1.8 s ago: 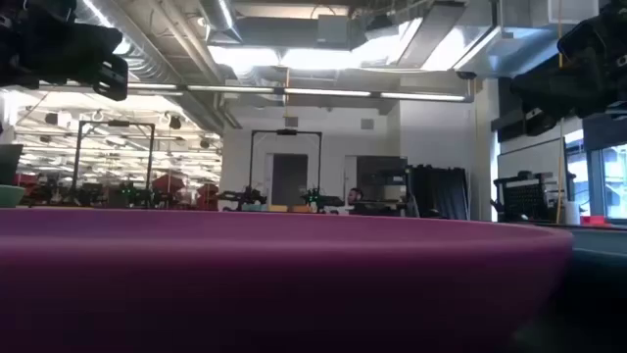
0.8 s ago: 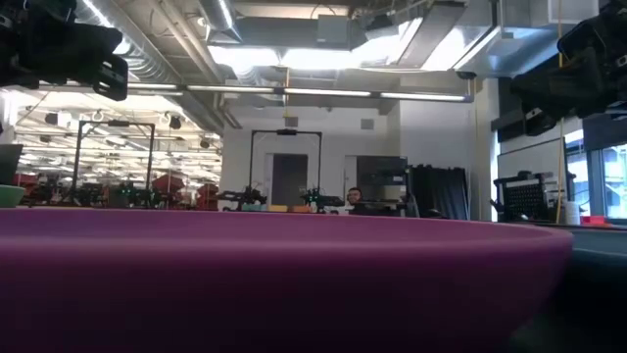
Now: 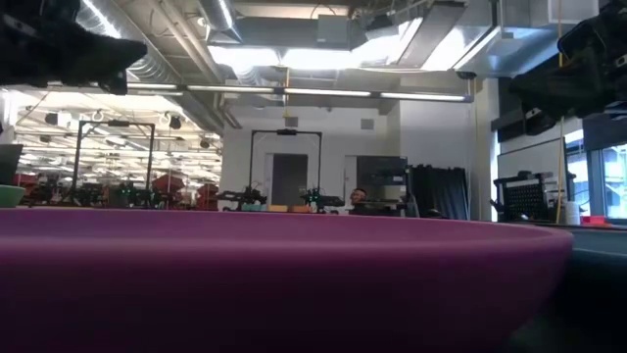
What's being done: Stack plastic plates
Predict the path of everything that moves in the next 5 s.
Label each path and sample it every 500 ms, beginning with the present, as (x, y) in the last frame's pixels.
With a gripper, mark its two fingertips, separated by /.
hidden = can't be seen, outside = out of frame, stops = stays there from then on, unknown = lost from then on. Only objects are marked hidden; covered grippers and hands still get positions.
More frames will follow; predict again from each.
blue plastic plate: (590, 273) (590, 273) (590, 273) (590, 273) (590, 273) (590, 273) (590, 273) (590, 273) (590, 273) (583, 246) (549, 211)
left gripper: (147, 47)/(141, 50) (156, 33)/(152, 37) (170, 41)/(167, 45) (175, 35)/(171, 39) (173, 19)/(168, 23) (177, 11)/(172, 15) (194, 19)/(191, 23) (201, 22)/(198, 26) stops
right gripper: (509, 84)/(514, 88) (489, 74)/(493, 77) (479, 86)/(482, 89) (457, 72)/(458, 79) (426, 41)/(425, 53) (406, 14)/(400, 34) (497, 33)/(509, 98) (604, 181)/(583, 199) (625, 240)/(609, 236) (625, 227)/(618, 228) (560, 180)/(560, 184)

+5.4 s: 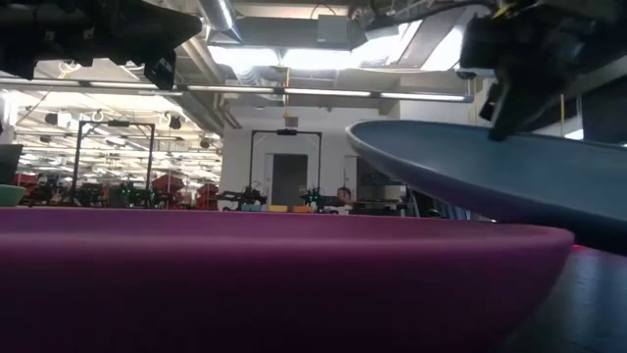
blue plastic plate: (515, 182) (431, 179) (387, 198) (397, 220) (394, 227) stops
left gripper: (202, 23)/(199, 26) (202, 23)/(199, 26) (202, 22)/(199, 26) (202, 22)/(199, 25) (208, 32)/(205, 34) (216, 44)/(219, 44) (212, 43)/(226, 51) (202, 35)/(224, 57) (179, 69)/(207, 80) (159, 120)/(188, 94) (113, 145)/(160, 99)
right gripper: (494, 138)/(502, 142) (427, 136)/(435, 141) (407, 168)/(414, 172) (409, 208)/(416, 211) (393, 175)/(401, 175) (371, 95)/(379, 88) (359, 46)/(363, 44) (354, 22)/(352, 35) (350, 10)/(347, 25) (350, 15)/(351, 24) (351, 20)/(352, 28)

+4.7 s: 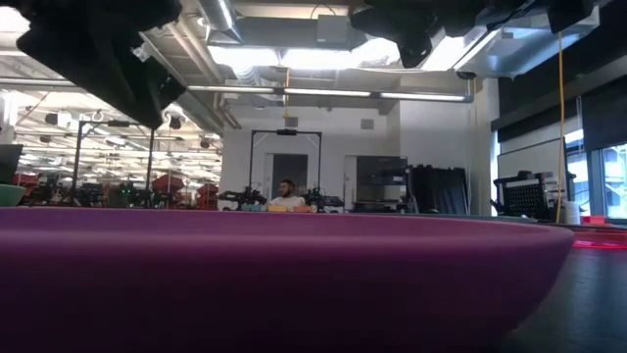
purple plastic plate: (272, 280) (272, 280) (272, 280) (272, 280) (275, 280) (286, 280) stops
green plastic plate: (10, 198) (10, 198) (18, 198) (27, 199) (35, 190) (52, 140) (94, 58) (155, 51) (302, 100) (362, 143) (383, 171)
left gripper: (156, 127)/(185, 89) (85, 156)/(143, 106) (57, 172)/(98, 137) (28, 188)/(53, 169) (5, 190)/(19, 181) (11, 130)/(29, 112) (43, 42)/(59, 23) (127, 36)/(138, 17) (254, 92)/(261, 81) (302, 133)/(307, 125) (319, 161)/(324, 155)
right gripper: (351, 17)/(352, 25) (352, 23)/(353, 29) (352, 23)/(353, 29) (352, 23)/(353, 29) (353, 20)/(352, 30) (365, 9)/(356, 33) (390, 15)/(375, 44) (406, 14)/(407, 25) (405, 10)/(410, 16) (406, 13)/(403, 29) (414, 55)/(411, 70)

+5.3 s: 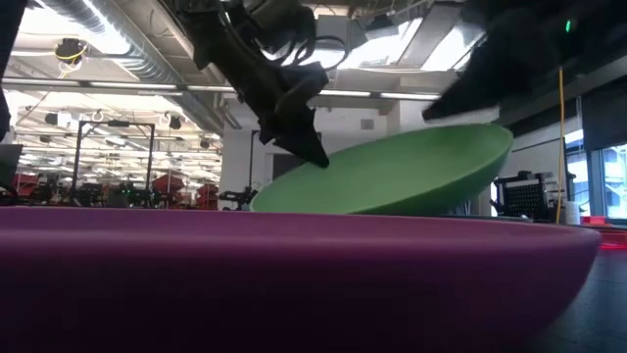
purple plastic plate: (290, 280) (290, 280) (290, 280) (290, 280) (290, 280) (290, 280) (290, 280) (298, 281) (304, 241) (285, 182) (245, 278)
green plastic plate: (384, 177) (379, 193) (384, 205) (384, 205) (384, 205) (384, 205) (384, 205) (384, 205) (384, 205) hidden (384, 205)
left gripper: (321, 172)/(326, 166) (326, 173)/(332, 167) (321, 170)/(332, 166) (246, 118)/(251, 118) (178, 117)/(187, 102) (139, 140)/(157, 88) (159, 178)/(180, 117) (179, 227)/(190, 155) (182, 231)/(194, 160) outside (179, 230)/(192, 218)
right gripper: (423, 115)/(429, 117) (434, 174)/(438, 177) (431, 174)/(436, 176) (425, 168)/(430, 171) (423, 165)/(428, 168) (422, 165)/(427, 168) (422, 164)/(427, 167) (422, 164)/(427, 167) (422, 164)/(427, 167) outside (422, 164)/(427, 167)

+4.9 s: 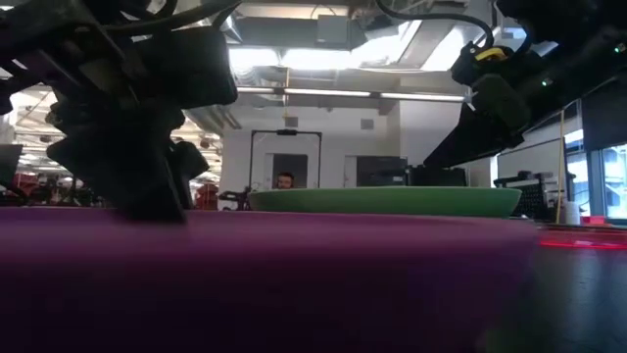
purple plastic plate: (257, 280) (200, 271) (162, 54) (299, 57) (354, 62) (378, 96) (385, 161) (383, 188) (381, 192) stops
left gripper: (178, 229)/(192, 216) (182, 234)/(193, 226) (162, 78)/(174, 83) (272, 48)/(264, 61) (320, 63)/(308, 74) (337, 90)/(328, 100) (344, 151)/(336, 156) (331, 151)/(324, 151) (295, 113)/(295, 108) (229, 120)/(237, 94) (145, 157)/(159, 100)
right gripper: (422, 164)/(427, 167) (422, 164)/(427, 167) (422, 164)/(427, 167) (415, 149)/(421, 154) (387, 88)/(395, 95) (366, 28)/(375, 35) (366, 29)/(376, 43) (367, 34)/(377, 48) (369, 40)/(377, 54) stops

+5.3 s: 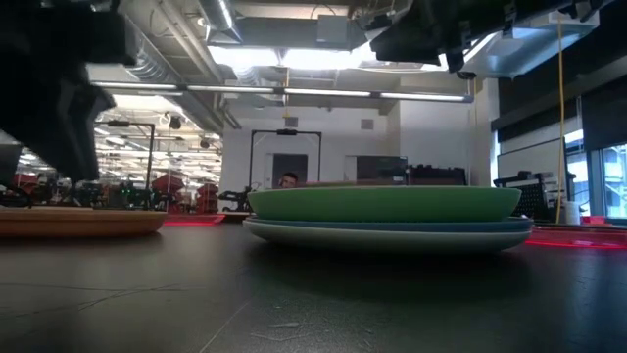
orange plastic plate: (78, 223) (78, 223) (105, 223) (199, 153) (293, 128) (348, 152) hidden hidden hidden hidden hidden
left gripper: (94, 179)/(113, 103) (61, 247)/(77, 214) (77, 239)/(80, 218) (178, 147)/(174, 140) (276, 114)/(268, 117) (328, 134)/(322, 136) (314, 102)/(314, 97) (306, 75)/(310, 65) (313, 71)/(317, 59) outside outside
right gripper: (370, 43)/(377, 58) (368, 41)/(376, 57) (370, 44)/(376, 58) (370, 44)/(376, 58) (369, 42)/(376, 57) (388, 56)/(395, 68) (436, 92)/(443, 96) (486, 131)/(494, 128) (532, 173)/(546, 175) (536, 200)/(576, 193) (540, 226)/(607, 210)

